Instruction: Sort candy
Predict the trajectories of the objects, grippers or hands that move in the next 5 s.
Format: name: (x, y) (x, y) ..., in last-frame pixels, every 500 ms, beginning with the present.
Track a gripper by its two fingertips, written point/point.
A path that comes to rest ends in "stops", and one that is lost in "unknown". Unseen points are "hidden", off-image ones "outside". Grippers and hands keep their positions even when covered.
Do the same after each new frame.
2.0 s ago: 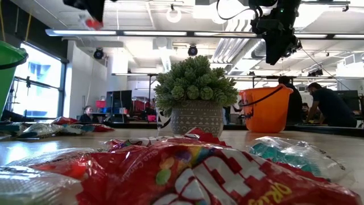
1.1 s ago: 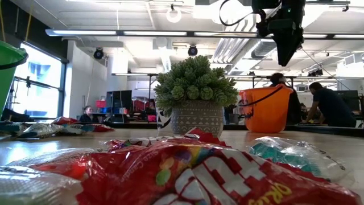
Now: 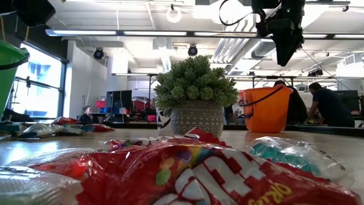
green plastic bucket: (9, 77) (11, 65) (15, 66) (30, 80) (33, 86) (34, 89) (33, 89) (30, 87) (24, 83) (7, 33) hidden
white and blue candy packet: (84, 128) (84, 128) (84, 128) (85, 127) (92, 127) (96, 127) stops
white and blue candy packet: (71, 130) (71, 130) (71, 130) (72, 130) (80, 129) (85, 129) stops
white and blue candy packet: (40, 131) (40, 131) (40, 131) (45, 131) (54, 130) (59, 129) stops
red candy packet: (65, 122) (65, 122) (65, 122) (65, 122) (63, 124) (63, 125) (61, 125) (58, 126) stops
robot's left gripper: outside outside outside outside outside (28, 9)/(34, 5) outside outside outside outside outside

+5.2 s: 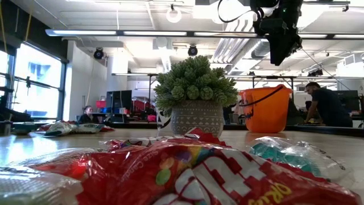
red candy packet: (103, 129) (103, 129) (103, 129) (103, 129) (103, 129) (103, 129) (103, 129) (103, 129) (105, 128) (108, 128) (111, 128)
robot's left gripper: outside (20, 8)/(23, 4) (82, 55)/(83, 55) (94, 86)/(94, 86) (82, 97)/(82, 97) (88, 100)/(89, 99) (98, 100)/(99, 100) (107, 101)/(109, 101) (100, 109)/(105, 110) (102, 124)/(109, 127) (105, 120)/(112, 122)
robot's right gripper: (273, 64)/(277, 66) (273, 64)/(277, 66) (273, 64)/(277, 66) (272, 64)/(277, 66) (272, 64)/(277, 66) (269, 64)/(274, 66) (264, 64)/(268, 66) (256, 62)/(261, 65) stops

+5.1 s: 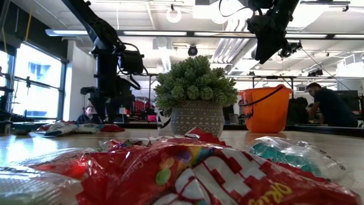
white and blue candy packet: (96, 127) (96, 127) (96, 127) (98, 122) (100, 117) (154, 72) hidden hidden hidden hidden hidden
red candy packet: (111, 128) (111, 128) (112, 128) (115, 128) (119, 128) stops
robot's left gripper: (105, 119)/(112, 122) (98, 121)/(107, 123) (93, 131)/(102, 134) (96, 132)/(98, 133) (105, 116)/(106, 116) (156, 72)/(157, 72) (166, 83)/(167, 82) (173, 76)/(177, 73) (172, 73)/(176, 66) (89, 83)/(92, 80) (74, 104)/(73, 103)

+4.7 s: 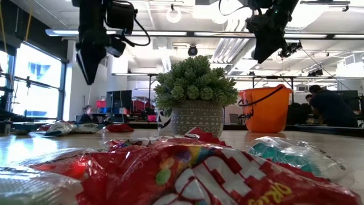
white and blue candy packet: (85, 129) (85, 129) (85, 129) (85, 128) (84, 126) (91, 118) (124, 86) (167, 59) hidden hidden hidden
robot's left gripper: (89, 85)/(91, 83) (88, 111)/(87, 111) (87, 119)/(86, 120) (86, 122)/(85, 122) (78, 136)/(77, 138) (82, 126)/(82, 126) (133, 82)/(134, 81) (166, 64)/(167, 64) (171, 88)/(173, 87) (176, 85)/(179, 83) (138, 80)/(138, 75)

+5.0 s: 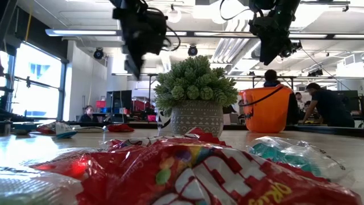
white candy packet: (88, 129) (88, 129) (88, 129) (86, 128) (84, 126) (102, 108) (158, 67) hidden hidden hidden hidden
robot's left gripper: (138, 80)/(138, 75) (92, 93)/(92, 92) (90, 117)/(90, 118) (91, 128)/(92, 131) (89, 133)/(91, 135) (105, 119)/(105, 119) (165, 65)/(166, 64) (178, 70)/(180, 69) stops

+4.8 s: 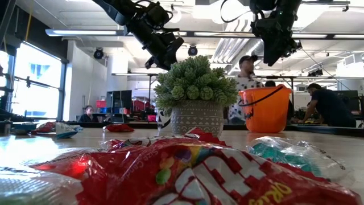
white and blue candy packet: (65, 131) (65, 131) (65, 131) (65, 131) (65, 131) (65, 131) (65, 131) (71, 131) (82, 125) (97, 115) (112, 105)
robot's left gripper: (179, 72)/(180, 71) (176, 73)/(177, 72) (176, 72)/(180, 70) (164, 78)/(168, 76) (108, 88)/(111, 88) (82, 110)/(88, 111) (62, 117)/(73, 117) (54, 126)/(66, 126) (60, 136)/(68, 136) (67, 131)/(67, 131) (109, 103)/(109, 103)

